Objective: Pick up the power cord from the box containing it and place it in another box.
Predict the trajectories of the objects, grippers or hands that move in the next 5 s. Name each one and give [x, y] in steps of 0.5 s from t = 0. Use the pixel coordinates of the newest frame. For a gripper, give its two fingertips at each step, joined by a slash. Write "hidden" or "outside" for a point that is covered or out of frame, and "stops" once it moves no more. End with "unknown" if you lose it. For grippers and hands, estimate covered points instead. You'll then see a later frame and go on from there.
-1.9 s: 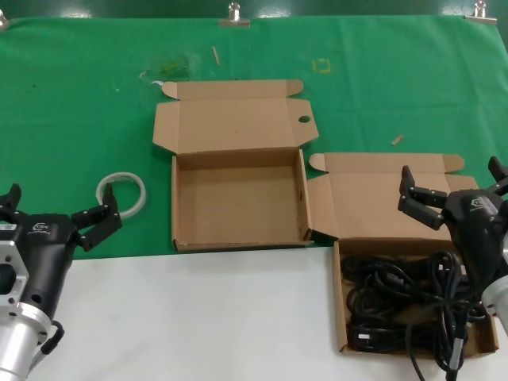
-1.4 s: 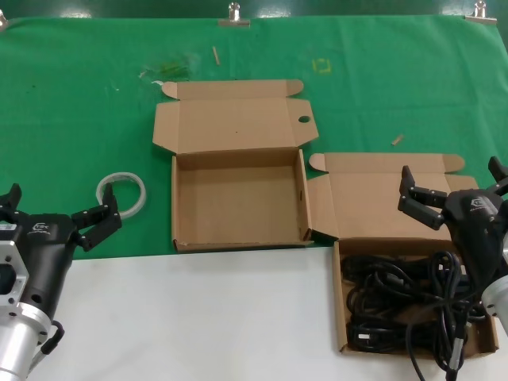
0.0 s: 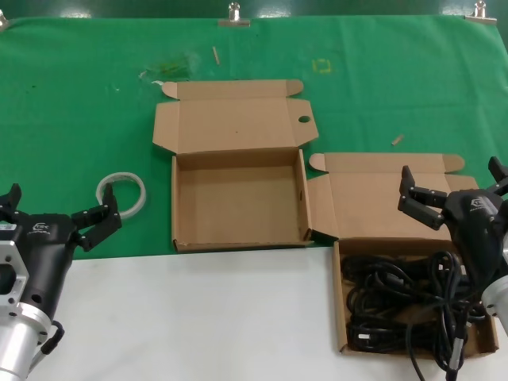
bundled black power cord: [446, 310] [446, 310] [446, 310] [446, 310] [446, 310] [446, 310] [446, 310] [446, 310] [448, 311] [453, 307] [457, 281]
robot's left gripper: [23, 177]/[113, 180] [23, 177]/[113, 180] [23, 177]/[113, 180] [23, 177]/[113, 180] [25, 176]/[112, 180] [33, 173]/[107, 176] [51, 168]/[93, 170] [64, 166]/[83, 167] [71, 166]/[76, 166] stops
robot's right gripper: [406, 171]/[490, 162] [406, 171]/[490, 162] [406, 171]/[490, 162] [406, 171]/[490, 162] [413, 178]/[499, 173] [416, 258]/[499, 263] [431, 275]/outside [435, 278]/[493, 287] [444, 280]/[476, 285] [454, 277]/[463, 278] [458, 258]/[466, 260]

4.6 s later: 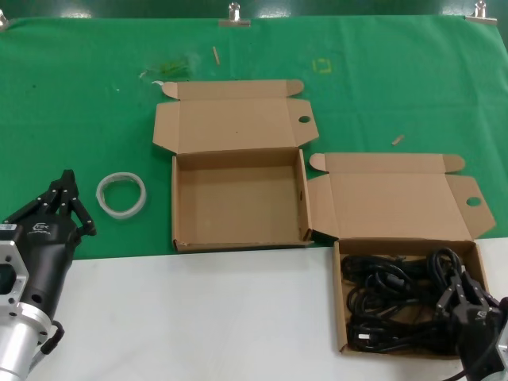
bundled black power cord: [454, 306] [457, 275] [414, 184] [300, 139] [255, 153] [244, 157] [241, 158] stops
robot's left gripper: [71, 166]/[76, 166] [71, 166]/[76, 166] [71, 166]/[76, 166] [71, 166]/[76, 166] [71, 166]/[76, 166] [71, 166]/[76, 166] [71, 166]/[76, 166] [71, 166]/[76, 166] [66, 166]/[81, 167] [50, 168]/[94, 170] [34, 172]/[106, 175]
robot's right gripper: [454, 276]/[463, 277] [459, 248]/[466, 249] [410, 148]/[417, 148] [299, 112]/[305, 111] [245, 127]/[251, 127] [238, 140]/[248, 139] [266, 53]/[293, 49] [300, 20]/[341, 14] [310, 57]/[387, 46] [335, 87]/[415, 77] [361, 118]/[442, 108]

